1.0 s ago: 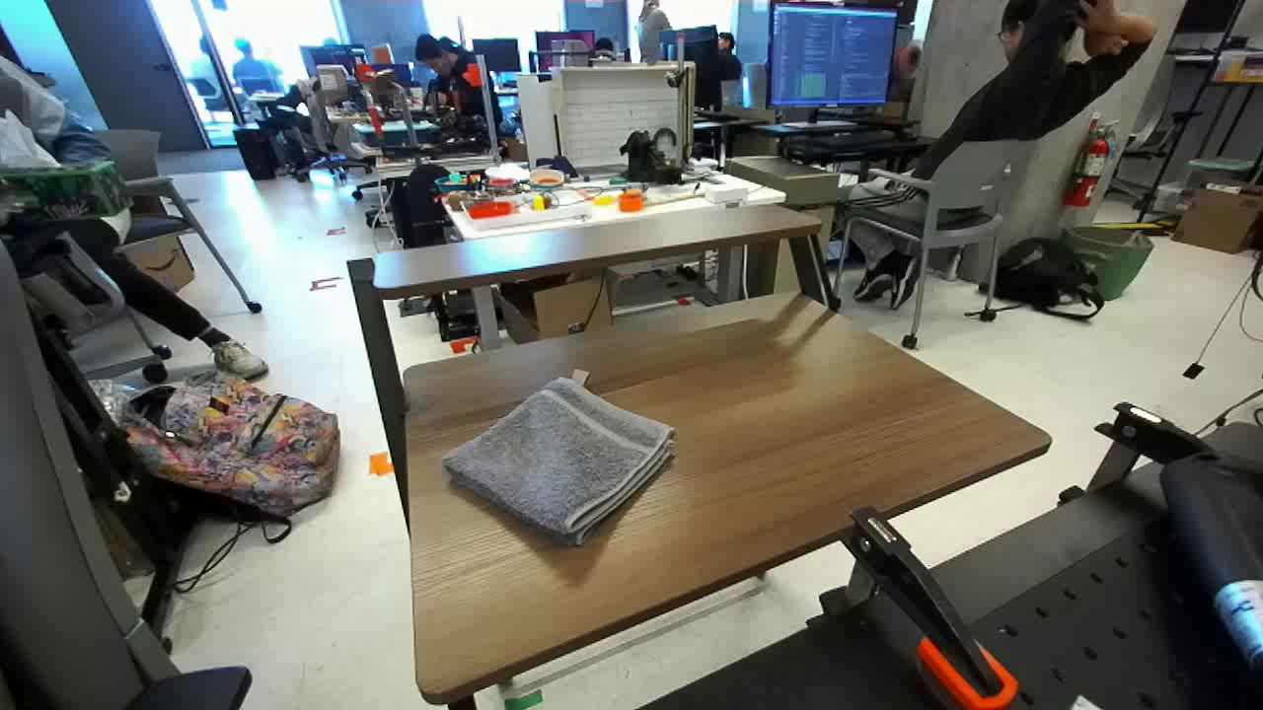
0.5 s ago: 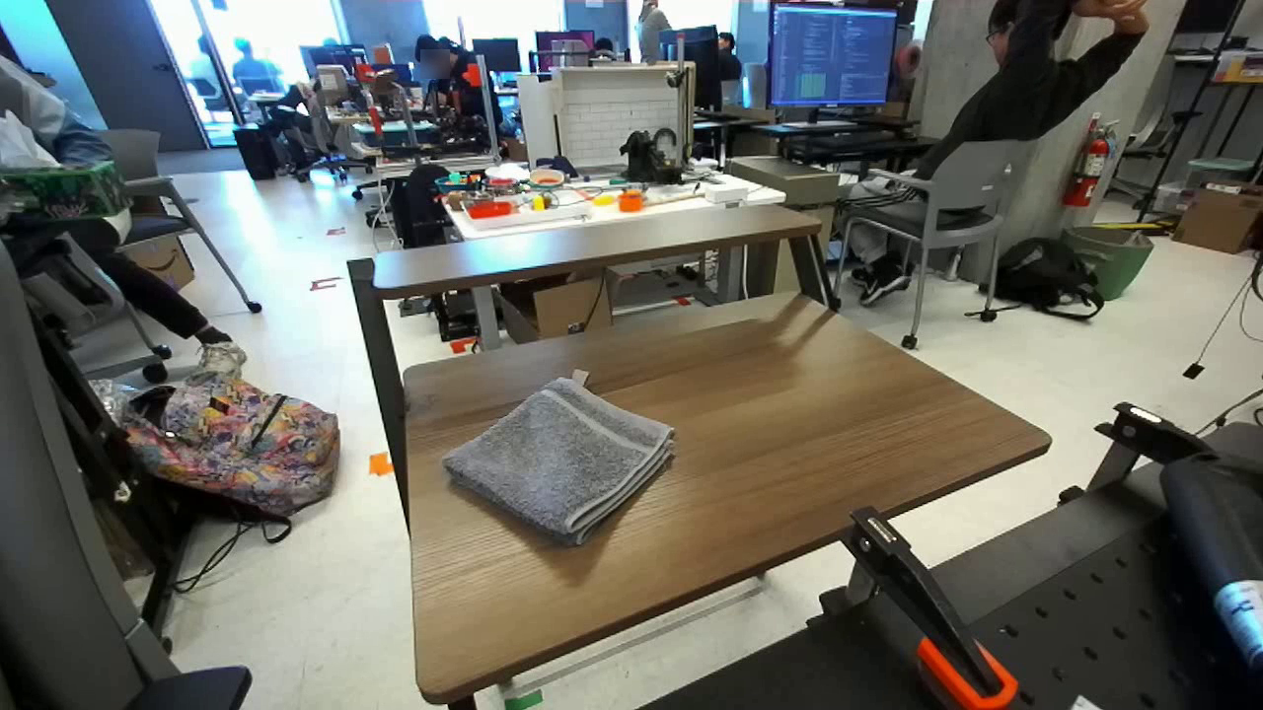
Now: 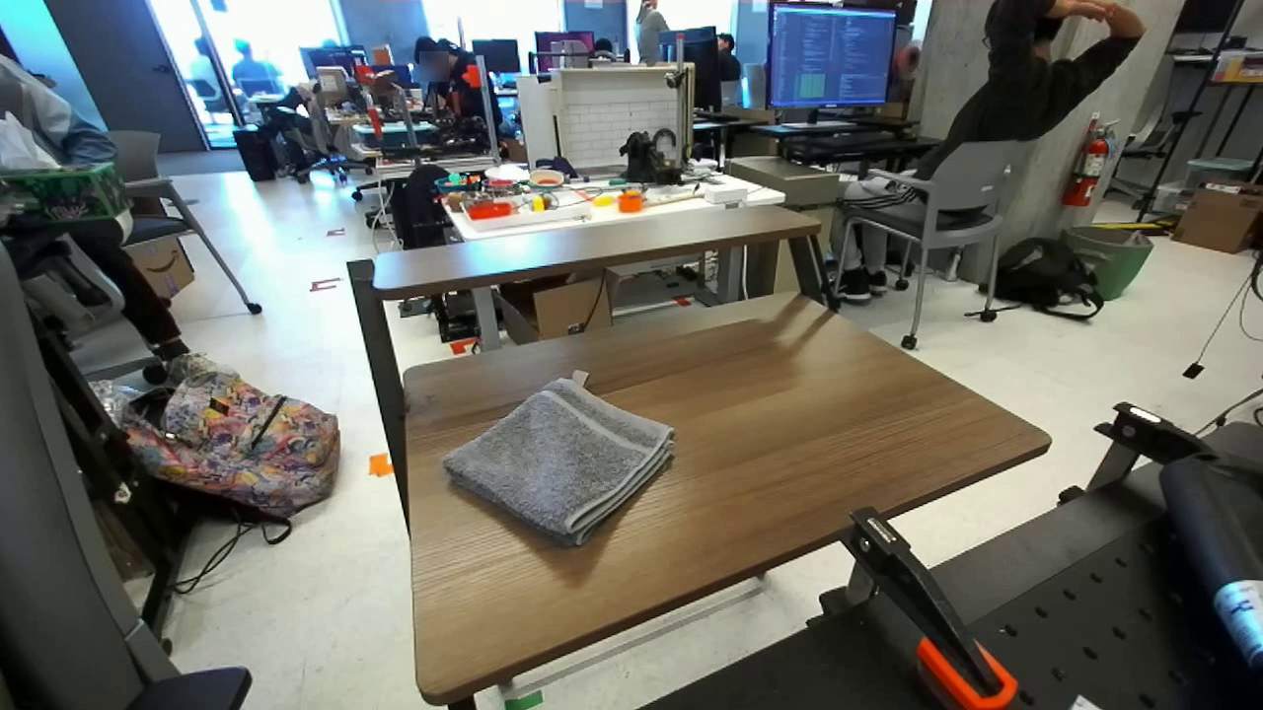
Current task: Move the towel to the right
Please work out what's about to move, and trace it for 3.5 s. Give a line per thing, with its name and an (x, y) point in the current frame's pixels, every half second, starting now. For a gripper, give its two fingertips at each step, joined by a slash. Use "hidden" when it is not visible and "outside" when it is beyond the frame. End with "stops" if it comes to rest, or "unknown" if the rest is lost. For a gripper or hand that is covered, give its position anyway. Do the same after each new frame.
folded gray towel: (560, 458) (560, 458) (560, 458) (560, 458) (560, 458) (566, 452) (613, 434) (688, 402)
gripper: outside (1078, 135)/(916, 124) (744, 284)/(618, 262) (635, 394)/(535, 375) (586, 435)/(499, 416) (595, 443)/(516, 426) (640, 425)/(564, 411) (714, 397)/(645, 381)

